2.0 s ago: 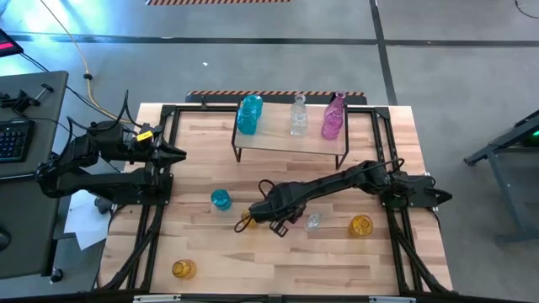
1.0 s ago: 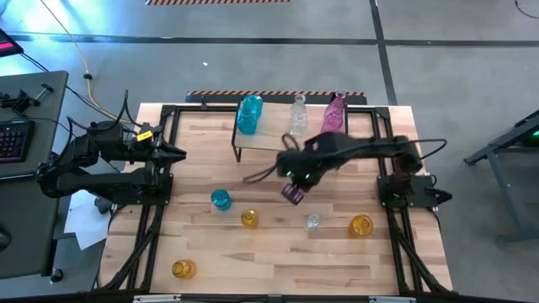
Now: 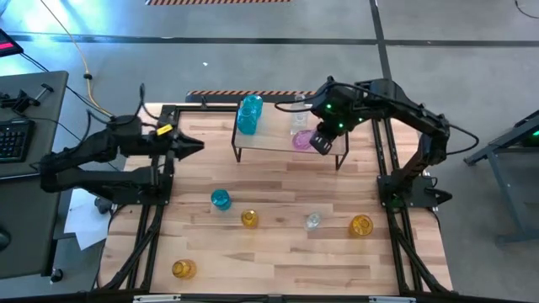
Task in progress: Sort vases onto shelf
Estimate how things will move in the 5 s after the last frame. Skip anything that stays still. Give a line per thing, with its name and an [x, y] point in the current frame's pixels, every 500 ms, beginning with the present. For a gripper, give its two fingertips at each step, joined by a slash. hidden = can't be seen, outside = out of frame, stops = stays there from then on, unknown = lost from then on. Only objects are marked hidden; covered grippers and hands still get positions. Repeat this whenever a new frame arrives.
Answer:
small pink glass vase: [306, 139] [308, 139] [326, 136] [341, 163] [339, 158] [335, 151] [334, 147] [330, 145] [328, 142] stops
robot's left gripper: [206, 144]/[206, 147] [250, 154]/[250, 156] [270, 157]/[270, 160] [285, 160]/[285, 163] [314, 170]/[314, 173] [323, 157]/[324, 160] [324, 148]/[325, 151] stops
robot's right gripper: [316, 135]/[316, 135] [320, 135]/[320, 135] [342, 133]/[342, 133] [351, 160]/[351, 160] [349, 154]/[349, 154] [345, 147]/[345, 147] [343, 144]/[343, 144] [337, 143]/[337, 143] [334, 140]/[334, 140] stops

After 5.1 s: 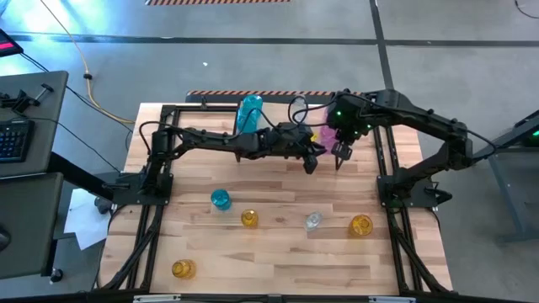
robot's left gripper: [324, 148]/[326, 150] [329, 148]/[330, 151] [328, 148]/[329, 150] [327, 148]/[328, 150] [326, 147]/[328, 150] [326, 148]/[328, 150] [327, 151]/[328, 154] [320, 140]/[321, 143] [283, 138]/[284, 141] [237, 147]/[237, 150] [226, 149]/[226, 152]
robot's right gripper: [335, 139]/[335, 139] [335, 138]/[335, 138] [334, 139]/[334, 139] [336, 140]/[336, 140] [335, 141]/[337, 137] [338, 139]/[340, 135] [336, 122]/[339, 118] [332, 126]/[335, 121] [321, 138]/[324, 134] [288, 158]/[292, 154] [283, 161]/[286, 157]

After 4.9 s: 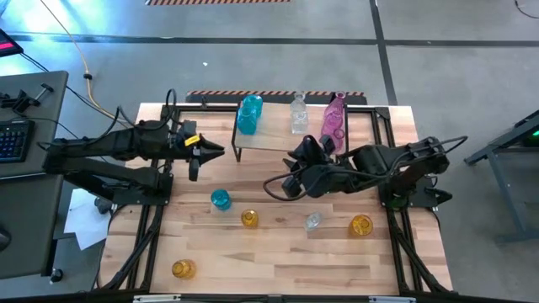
robot's left gripper: [225, 149]/[225, 152] [232, 148]/[232, 151] [237, 149]/[237, 152] [242, 134]/[244, 136] [242, 126]/[243, 128] [244, 129]/[245, 132] [243, 132]/[244, 135] [242, 136]/[243, 139] [242, 148]/[243, 151] [243, 154]/[243, 157] [244, 152]/[244, 155]
robot's right gripper: [284, 160]/[288, 156] [281, 163]/[283, 158] [301, 148]/[303, 143] [335, 137]/[337, 132] [341, 165]/[341, 162] [329, 169]/[329, 167] [301, 195]/[301, 193] [308, 214]/[310, 211] [322, 223]/[322, 218] [314, 218]/[313, 214] [318, 218]/[317, 214]

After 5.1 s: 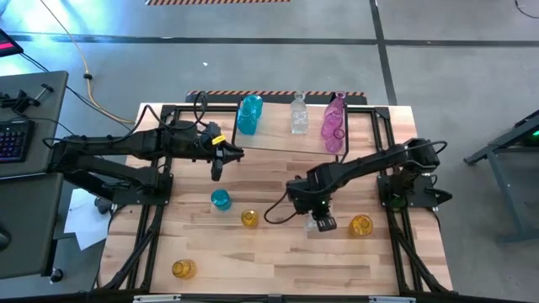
small clear glass vase: [312, 221] [311, 223] [310, 222] [310, 222] [311, 224] [308, 224] [299, 223] [292, 220] [288, 216] [291, 209] [298, 179]
robot's right gripper: [317, 221]/[316, 217] [313, 221]/[312, 217] [312, 218]/[310, 214] [311, 218]/[310, 214] [313, 221]/[312, 217] [308, 219]/[308, 219] [297, 218]/[297, 218] [292, 216]/[292, 216] [290, 211]/[290, 211] [296, 206]/[296, 206] [302, 169]/[302, 169]

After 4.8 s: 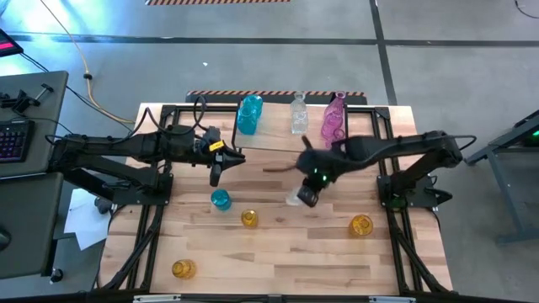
small clear glass vase: [296, 195] [302, 154] [303, 153] [304, 147] [304, 140] [302, 139] stops
robot's right gripper: [302, 190]/[302, 190] [307, 149]/[307, 149] [307, 148]/[307, 148] [308, 144]/[308, 144] [304, 137]/[304, 137] [304, 135]/[304, 135] [303, 136]/[303, 135] [304, 133]/[304, 133] [303, 134]/[304, 133] [303, 132]/[305, 130] [296, 121]/[298, 118]

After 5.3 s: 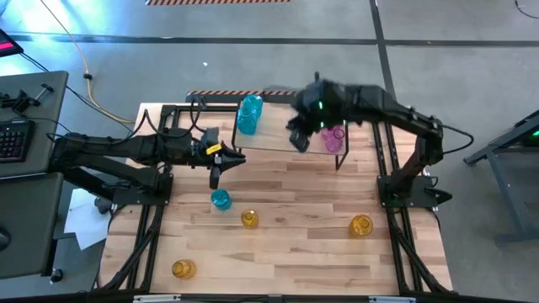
small teal glass vase: [221, 199] [221, 199] [221, 199] [221, 199] [221, 199] [222, 199] [222, 199] [224, 200] [227, 199] [233, 185] [242, 148]
robot's left gripper: [246, 157]/[246, 160] [237, 165]/[237, 169] [211, 187]/[211, 190] [211, 191]/[210, 194] [218, 197]/[217, 200] [218, 198]/[217, 202] [220, 197]/[217, 207] [221, 196]/[219, 201] [222, 196]/[222, 197] [228, 182]/[228, 183] [234, 145]/[235, 146]
robot's right gripper: [287, 128]/[288, 125] [275, 181]/[277, 179] [264, 207]/[266, 205] [266, 213]/[268, 210] [267, 216]/[269, 213] [268, 220]/[269, 217] [267, 221]/[268, 219] [268, 220]/[269, 217] [270, 219]/[272, 216] [279, 215]/[281, 212] [286, 208]/[288, 206]

